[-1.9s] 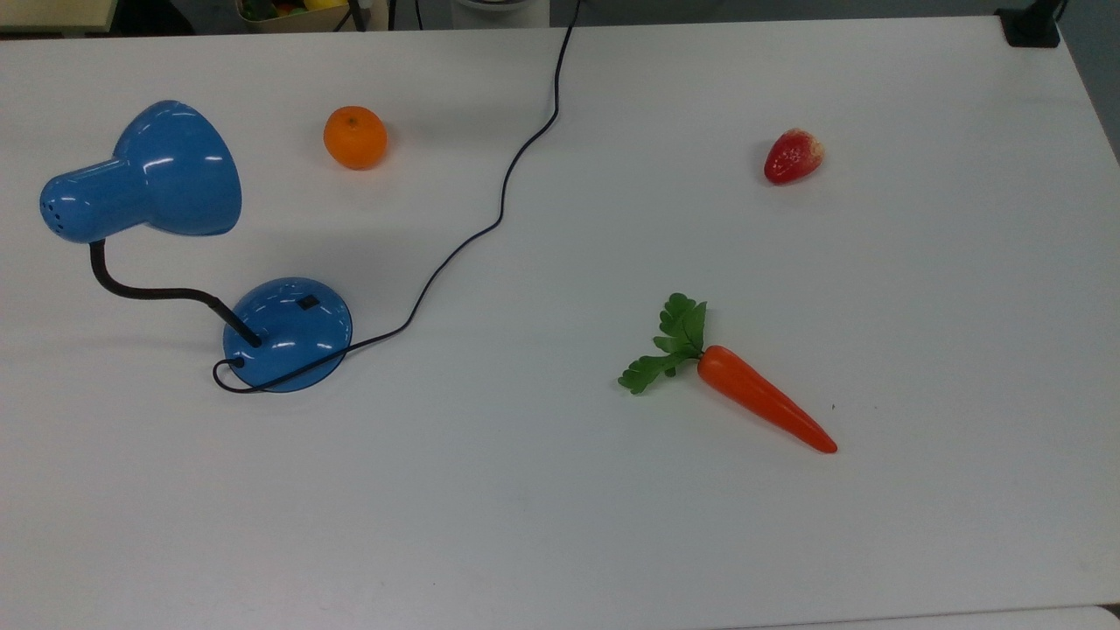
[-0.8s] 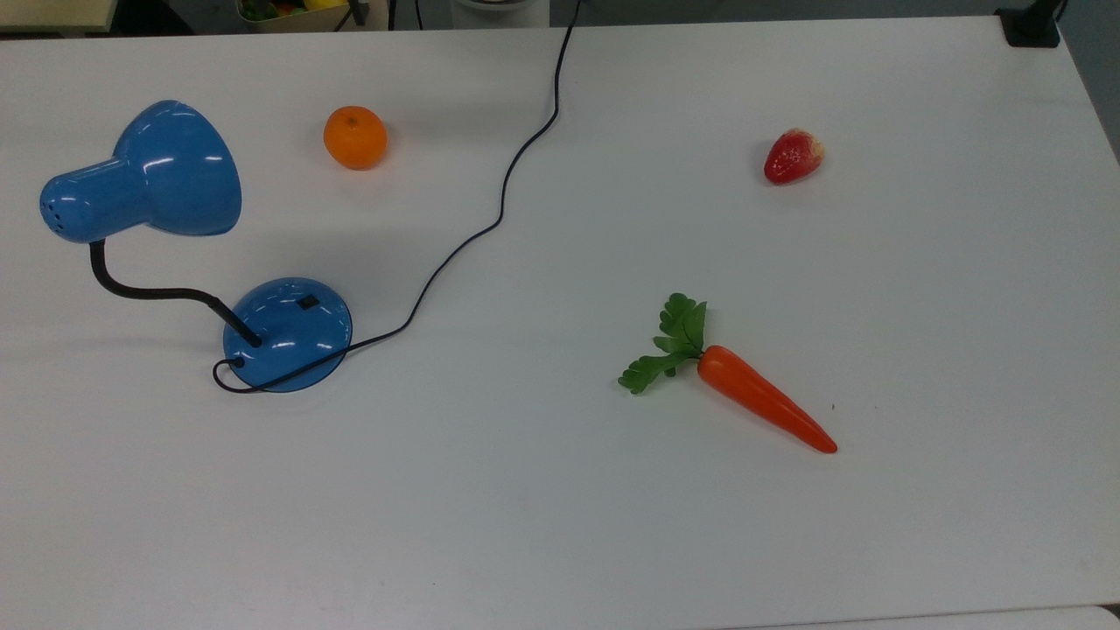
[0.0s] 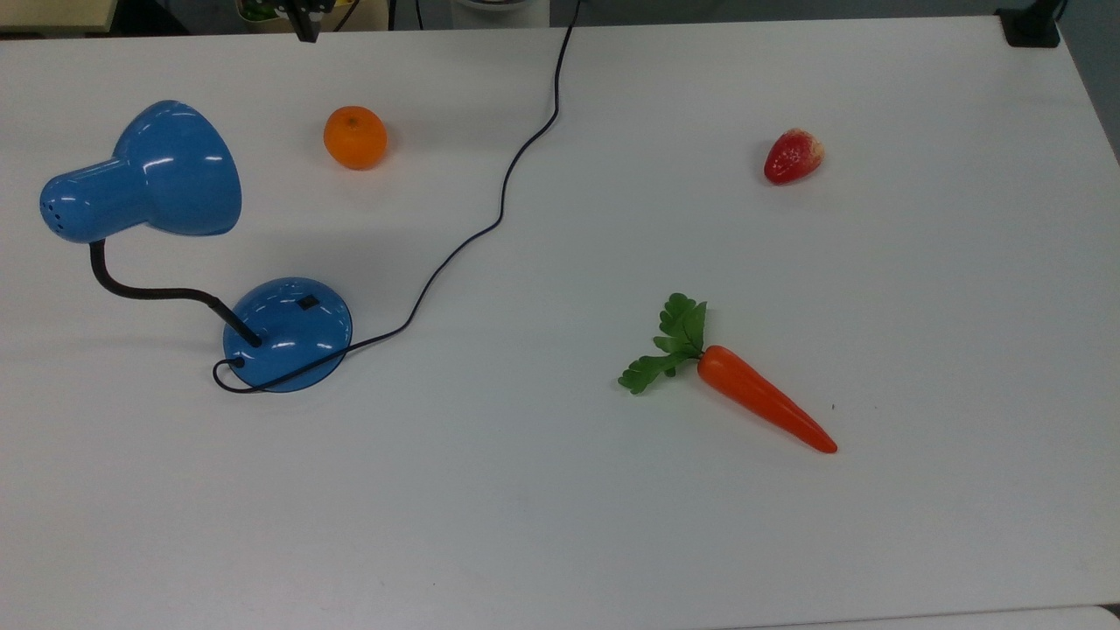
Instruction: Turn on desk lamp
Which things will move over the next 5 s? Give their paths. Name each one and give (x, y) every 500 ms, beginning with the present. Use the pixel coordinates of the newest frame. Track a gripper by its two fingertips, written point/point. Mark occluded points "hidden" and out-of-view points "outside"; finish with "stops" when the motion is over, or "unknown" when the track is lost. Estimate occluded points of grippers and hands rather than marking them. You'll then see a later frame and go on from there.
gripper: (304, 39)/(312, 40) (284, 86)/(291, 87) (291, 153)/(297, 155) (293, 210)/(299, 213) (311, 267)/(314, 269) (306, 282)/(308, 284) (302, 299)/(305, 301) (300, 304)/(303, 306) (303, 312)/(306, 315) stops

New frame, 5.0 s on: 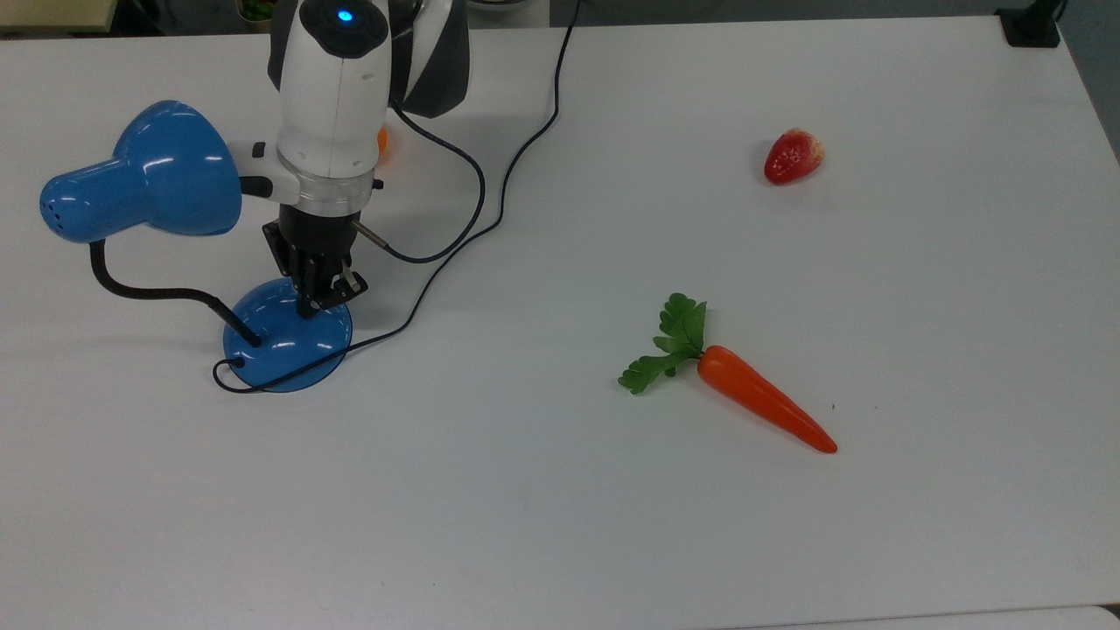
blue desk lamp: (196, 245) (195, 246) (187, 253) (179, 259) (173, 263) (170, 264) (167, 264) stops
gripper: (308, 314)/(311, 317) (307, 318)/(310, 320) (303, 323)/(306, 325) (298, 329)/(301, 331) (292, 333)/(294, 335) (290, 333)/(292, 335) (286, 332)/(288, 334) (280, 326)/(282, 328) (276, 318)/(278, 320) (279, 310)/(280, 312) (270, 307)/(271, 309)

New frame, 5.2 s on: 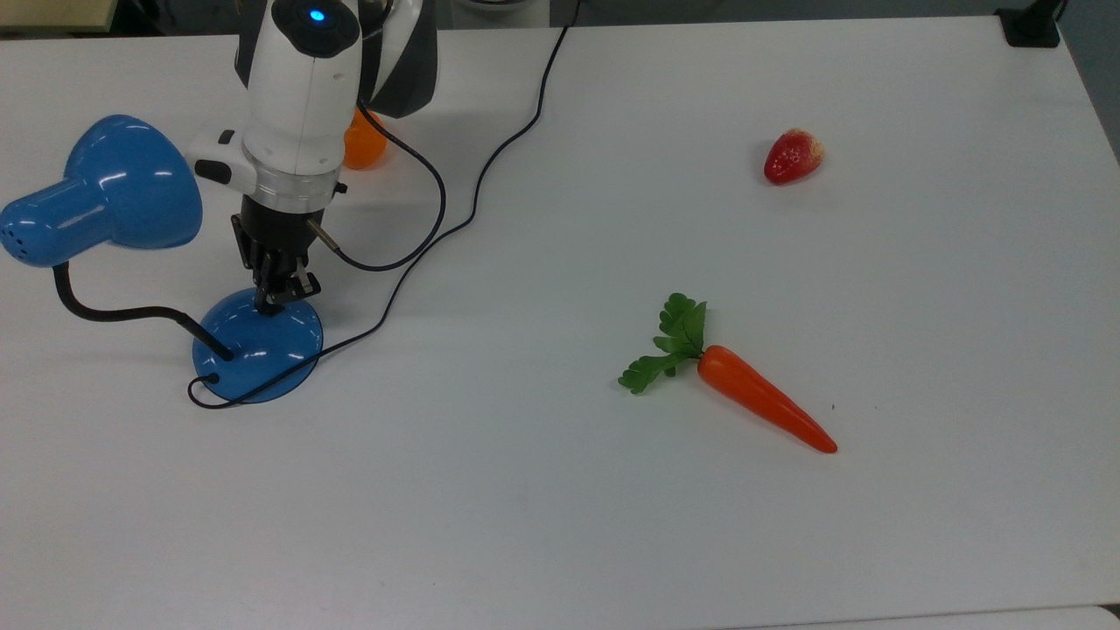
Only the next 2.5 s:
gripper: (267, 310)/(269, 312) (267, 315)/(268, 317) (265, 319)/(266, 321) (250, 291)/(251, 293) (287, 189)/(291, 192) (275, 84)/(327, 98)

